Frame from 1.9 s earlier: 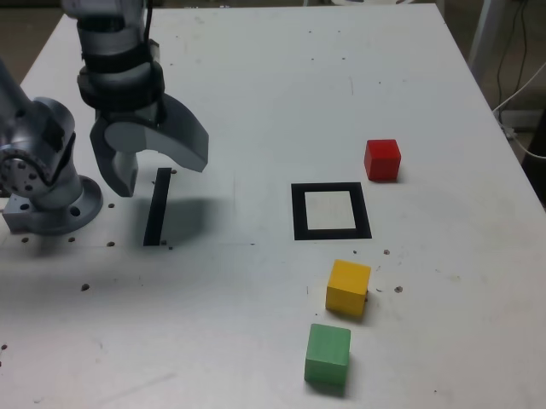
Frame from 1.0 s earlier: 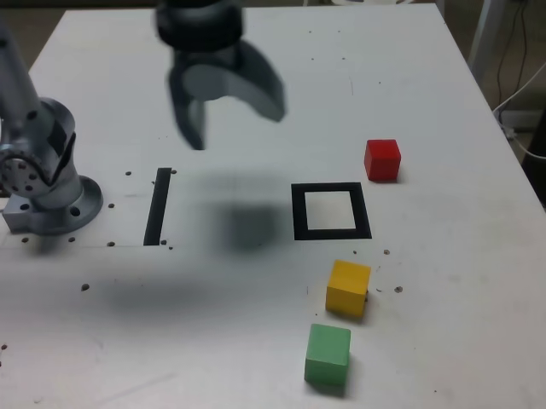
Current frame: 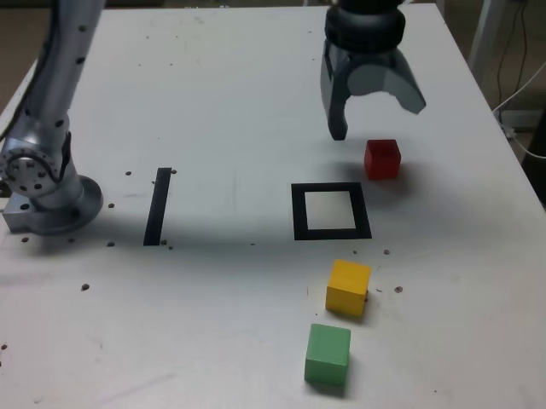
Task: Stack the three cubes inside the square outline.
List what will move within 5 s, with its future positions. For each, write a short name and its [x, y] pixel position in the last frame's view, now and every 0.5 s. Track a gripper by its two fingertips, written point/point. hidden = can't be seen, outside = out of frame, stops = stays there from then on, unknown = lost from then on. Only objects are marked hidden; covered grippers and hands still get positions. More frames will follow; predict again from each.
red cube: [382, 160] [382, 160] [382, 160] [380, 162] [367, 168] [338, 180] [325, 192] [327, 198] stops
gripper: [410, 127]/[342, 129] [408, 156]/[352, 155] [395, 161]/[361, 161] [386, 167]/[366, 167] [370, 161]/[360, 160] [325, 183]/[314, 182] [327, 195]/[314, 195] [358, 203]/[316, 202] [375, 195]/[302, 193] [373, 198]/[293, 195] [393, 235]/[304, 232]

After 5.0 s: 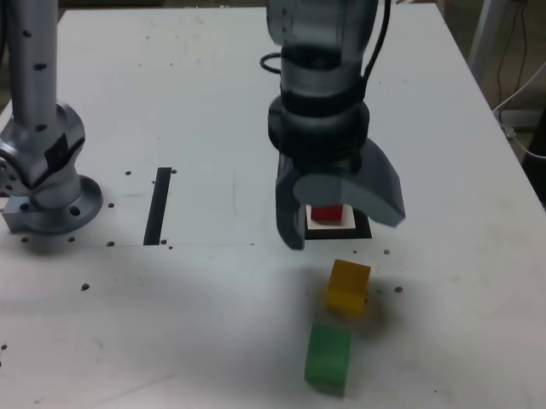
yellow cube: [348, 288] [348, 288] [348, 288] [348, 288] [347, 287] [341, 249] [328, 186] [321, 161] [321, 165] [325, 170] [327, 171]
gripper: [393, 235]/[304, 232] [386, 276]/[304, 266] [394, 291]/[321, 282] [375, 290]/[329, 284] [355, 288]/[337, 286] [348, 266]/[334, 264] [337, 183]/[318, 182] [323, 151]/[308, 150] [327, 172]/[312, 172] [334, 172]/[315, 172] [371, 174]/[315, 172]

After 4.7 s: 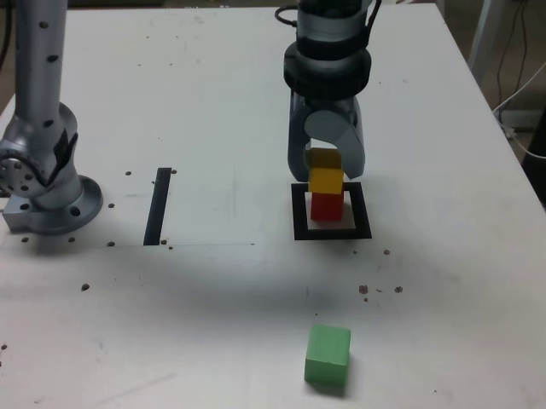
green cube: [328, 354] [328, 354] [328, 354] [328, 354] [328, 354] [328, 354] [328, 354] [328, 331] [328, 262] [328, 192] [328, 148]
gripper: [341, 173]/[316, 172] [385, 175]/[312, 171] [374, 170]/[294, 163] [365, 241]/[274, 226] [371, 349]/[271, 329] [369, 381]/[279, 363] [354, 373]/[295, 359] [328, 361]/[303, 356] [319, 348]/[311, 347] [318, 225]/[311, 224] [329, 146]/[322, 145]

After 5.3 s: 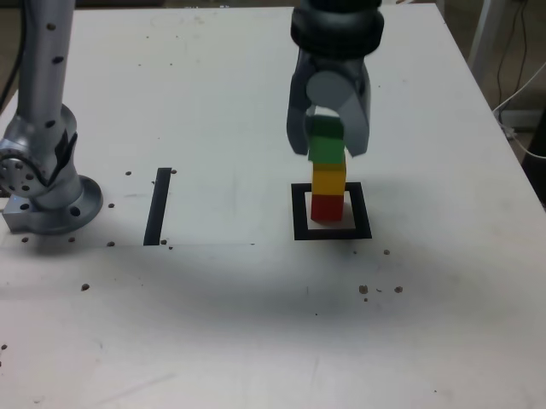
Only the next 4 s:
gripper: [323, 146]/[317, 145] [326, 158]/[320, 157] [326, 152]/[319, 151] [329, 150]/[317, 149] [351, 162]/[317, 158] [395, 161]/[315, 152] [388, 140]/[304, 133] [322, 132]/[238, 125] [241, 176]/[165, 162]

